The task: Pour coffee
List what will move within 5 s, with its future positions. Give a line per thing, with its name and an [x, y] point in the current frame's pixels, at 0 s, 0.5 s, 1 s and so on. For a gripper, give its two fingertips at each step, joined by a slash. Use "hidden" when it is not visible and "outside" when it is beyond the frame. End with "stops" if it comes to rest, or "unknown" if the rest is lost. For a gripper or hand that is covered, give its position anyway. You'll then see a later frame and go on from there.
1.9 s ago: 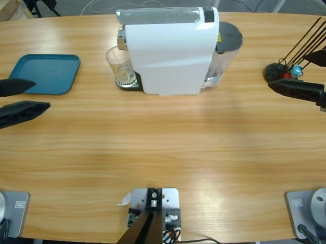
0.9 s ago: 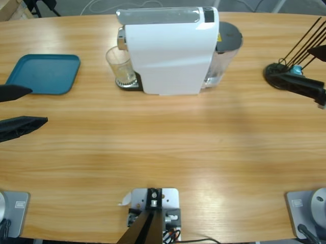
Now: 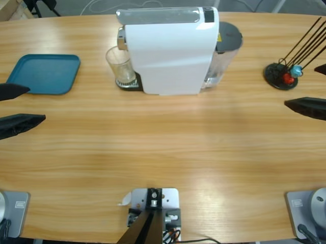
robot's left gripper: [5, 84]/[14, 113] outside/[7, 111] outside/[8, 114] outside/[5, 115] outside/[6, 108] outside/[8, 107] outside/[7, 107] outside/[7, 106] outside/[6, 108] [21, 33]/[38, 51] [50, 25]/[67, 36]
robot's right gripper: [301, 101]/outside [301, 95]/outside [300, 95]/outside [302, 92]/outside [304, 92]/outside [304, 92]/outside [303, 92]/outside [304, 92]/outside [304, 92]/outside [307, 83]/outside [299, 101]/outside

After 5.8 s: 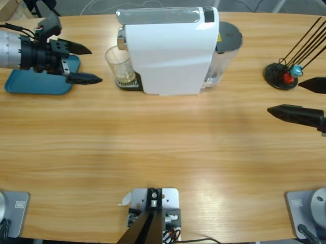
clear glass cup: [121, 66] [121, 66] [121, 66] [121, 66] [121, 66] [121, 66] [118, 65] [105, 64] [92, 63] [47, 59] [33, 58]
robot's left gripper: [80, 49]/[88, 75] [89, 48]/[98, 72] [96, 46]/[104, 69] [102, 44]/[110, 67] [109, 45]/[116, 68] [112, 45]/[118, 65] [115, 51]/[117, 59] [117, 55]/[117, 55] [85, 53]/[85, 53] [27, 47]/[27, 47] [25, 45]/[25, 45]
robot's right gripper: [281, 109]/[310, 85] [272, 114]/[300, 91] [266, 120]/[292, 96] [268, 118]/[294, 94] [270, 120]/[295, 95] [269, 121]/[294, 96] [269, 122]/[293, 97] [268, 122]/[293, 97] [267, 120]/[292, 96] [271, 120]/[295, 95] [270, 120]/[295, 95]

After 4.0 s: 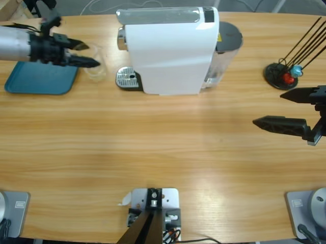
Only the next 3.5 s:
clear glass cup: [92, 63] [47, 59] [33, 58] [36, 60] [38, 62] [41, 63] stops
robot's left gripper: [85, 53]/[85, 53] [27, 47]/[27, 47] [25, 45]/[25, 45] [25, 48]/[25, 48] [16, 51]/[42, 56] [14, 53]/[42, 59] outside/[9, 57] outside
robot's right gripper: [267, 120]/[292, 96] [271, 120]/[295, 95] [270, 120]/[295, 95] [269, 120]/[294, 95] [269, 120]/[294, 95] [269, 119]/[294, 95] [270, 120]/[296, 96] [289, 94]/[325, 71]

